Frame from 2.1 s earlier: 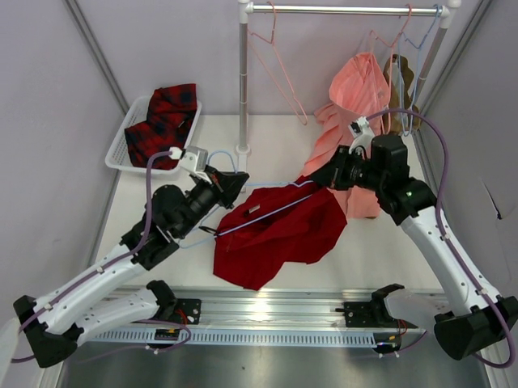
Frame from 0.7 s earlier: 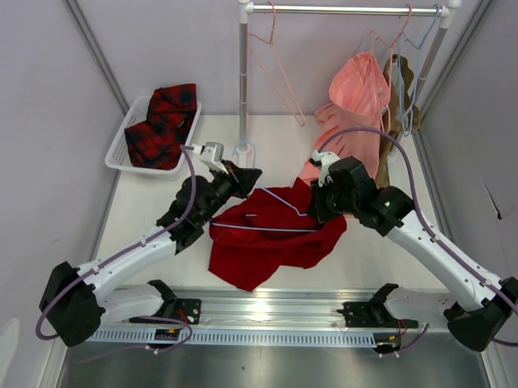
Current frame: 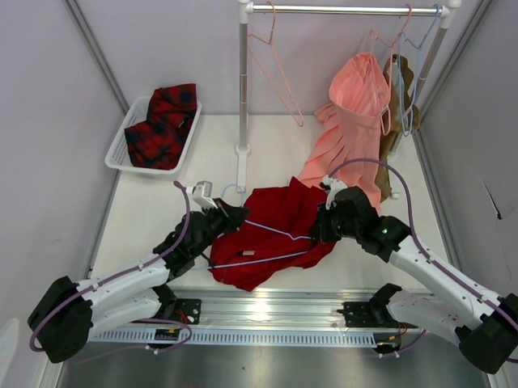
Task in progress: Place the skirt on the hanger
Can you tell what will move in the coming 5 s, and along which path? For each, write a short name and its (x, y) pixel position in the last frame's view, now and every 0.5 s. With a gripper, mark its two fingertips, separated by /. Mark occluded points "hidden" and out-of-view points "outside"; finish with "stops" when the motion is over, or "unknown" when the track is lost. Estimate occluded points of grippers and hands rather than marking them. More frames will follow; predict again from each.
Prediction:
light blue wire hanger: (250, 237) (251, 233) (252, 228) (256, 226) (261, 226) (269, 223) (276, 215) (280, 208) stops
robot's left gripper: (249, 208)/(249, 208) (251, 205)/(251, 205) (251, 198)/(251, 198) (257, 195)/(257, 195) (263, 197)/(263, 197) (270, 193)/(270, 193) (284, 184)/(284, 184) (288, 175)/(288, 175) (285, 175)/(285, 175) (286, 178)/(286, 178) (289, 178)/(289, 178)
robot's right gripper: (310, 232)/(310, 232) (311, 231)/(311, 231) (321, 222)/(321, 222) (325, 218)/(332, 219) (326, 220)/(334, 221) (320, 222)/(320, 222) (316, 216)/(326, 215) (305, 213)/(319, 205) (308, 217)/(324, 208) (306, 214)/(323, 201) (276, 203)/(287, 191)

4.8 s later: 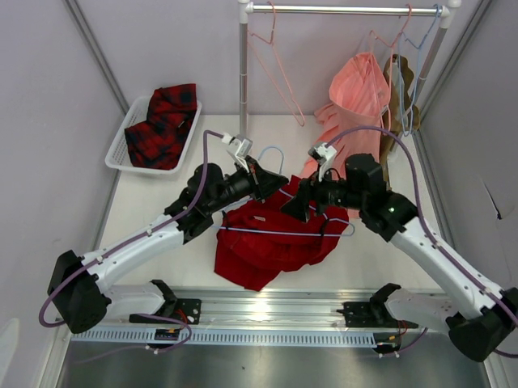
red skirt: (278, 234) (278, 234) (278, 235) (278, 236) (283, 241) (292, 245) (313, 229) (321, 202) (324, 161) (324, 150) (323, 147)
light blue wire hanger: (281, 207) (282, 205) (283, 204) (286, 206) (294, 209) (317, 205) (347, 166) (356, 127) (357, 80) (359, 71) (357, 73)
robot's left gripper: (288, 179)/(288, 179) (289, 177)/(289, 177) (291, 175)/(291, 175) (292, 177)/(292, 177) (292, 167)/(298, 171) (264, 151)/(276, 157) (233, 143)/(247, 149) (214, 142)/(228, 149) (208, 145)/(222, 152) (211, 147)/(225, 154) (212, 148)/(225, 154)
robot's right gripper: (281, 208)/(295, 195) (273, 199)/(281, 187) (274, 192)/(277, 187) (275, 192)/(275, 192) (282, 194)/(282, 194) (312, 189)/(312, 189) (345, 144)/(345, 144) (352, 108)/(352, 108) (356, 58)/(356, 58) (358, 43)/(358, 43) (352, 53)/(363, 55)

